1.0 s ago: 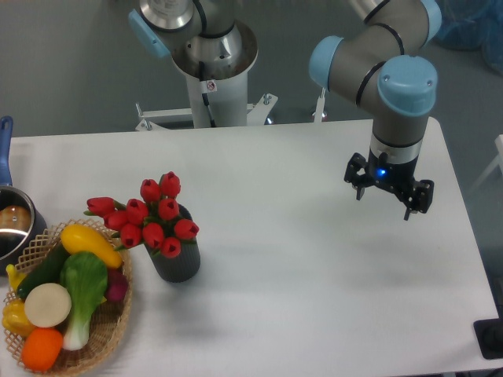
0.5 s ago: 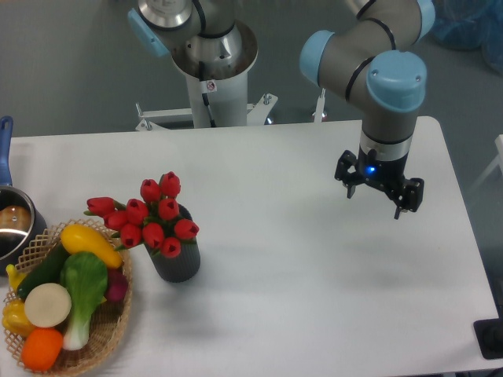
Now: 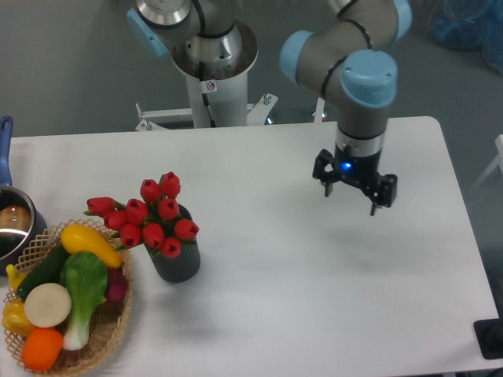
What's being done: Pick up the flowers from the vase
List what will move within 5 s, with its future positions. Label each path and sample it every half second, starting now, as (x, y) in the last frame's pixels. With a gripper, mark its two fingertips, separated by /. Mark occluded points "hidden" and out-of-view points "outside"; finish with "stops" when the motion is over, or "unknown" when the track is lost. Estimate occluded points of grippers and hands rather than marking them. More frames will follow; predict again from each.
red tulip bouquet: (149, 220) (149, 220) (149, 220) (149, 220) (149, 220) (149, 220) (149, 220) (149, 221) (146, 223) (147, 217) (148, 206)
gripper: (371, 212)/(330, 195) (318, 211)/(280, 191) (296, 208)/(258, 187) (263, 215)/(226, 189) (237, 217)/(200, 187) (215, 223)/(180, 189) (195, 230)/(163, 193) (184, 236)/(156, 202) (168, 227)/(162, 219) (168, 225)/(162, 217) (168, 214)/(161, 206)

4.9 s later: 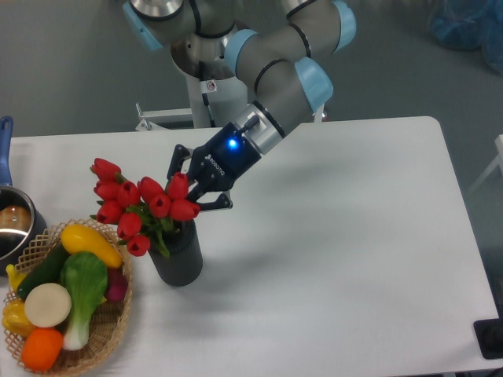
red tulip bouquet: (147, 208) (152, 197) (157, 187) (167, 176) (185, 167) (210, 160) (256, 167) (305, 193) (342, 211) (361, 229) (359, 239)
gripper: (166, 217)/(160, 209) (169, 204)/(162, 196) (179, 197)/(171, 188) (185, 189)/(175, 179) (198, 182)/(189, 172) (216, 175)/(206, 165) (273, 176)/(261, 167) (336, 196)/(325, 192) (367, 204)/(356, 201) (393, 208)/(381, 206) (376, 223)/(364, 220)

